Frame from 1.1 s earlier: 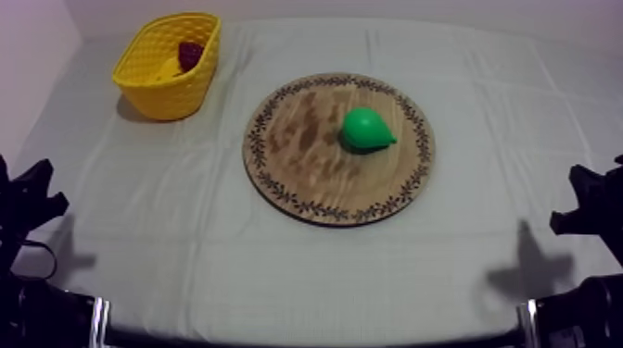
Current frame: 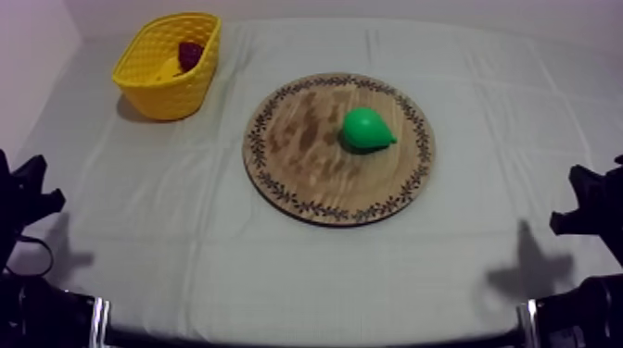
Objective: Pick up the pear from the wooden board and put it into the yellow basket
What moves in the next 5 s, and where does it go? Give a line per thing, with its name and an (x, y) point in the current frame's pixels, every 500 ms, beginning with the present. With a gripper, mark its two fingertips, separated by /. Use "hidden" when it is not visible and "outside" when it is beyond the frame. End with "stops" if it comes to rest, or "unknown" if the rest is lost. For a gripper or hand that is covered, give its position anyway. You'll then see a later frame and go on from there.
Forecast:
robot's left gripper: (45, 165)/(45, 165) (24, 111)/(24, 111) outside outside outside (335, 28)/(335, 28) (315, 19)/(349, 53) (309, 34)/(349, 85) (333, 75)/(366, 126) (346, 101)/(375, 150) (350, 108)/(373, 140)

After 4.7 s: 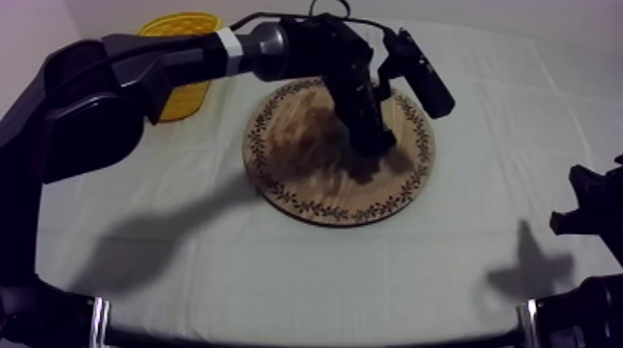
green pear: hidden (360, 125) (273, 68) (173, 20) (143, 26) (167, 37) (173, 42) (172, 53) (171, 66) (170, 74) (170, 74)
robot's left gripper: (347, 103)/(375, 150) (345, 107)/(368, 139) (293, 50)/(322, 79) (150, 18)/(185, 37) (120, 25)/(155, 33) (157, 38)/(191, 44) (162, 34)/(196, 40) (134, 25)/(183, 29) (67, 9)/(99, 1) (24, 42)/(26, 41) (26, 126)/(27, 126)

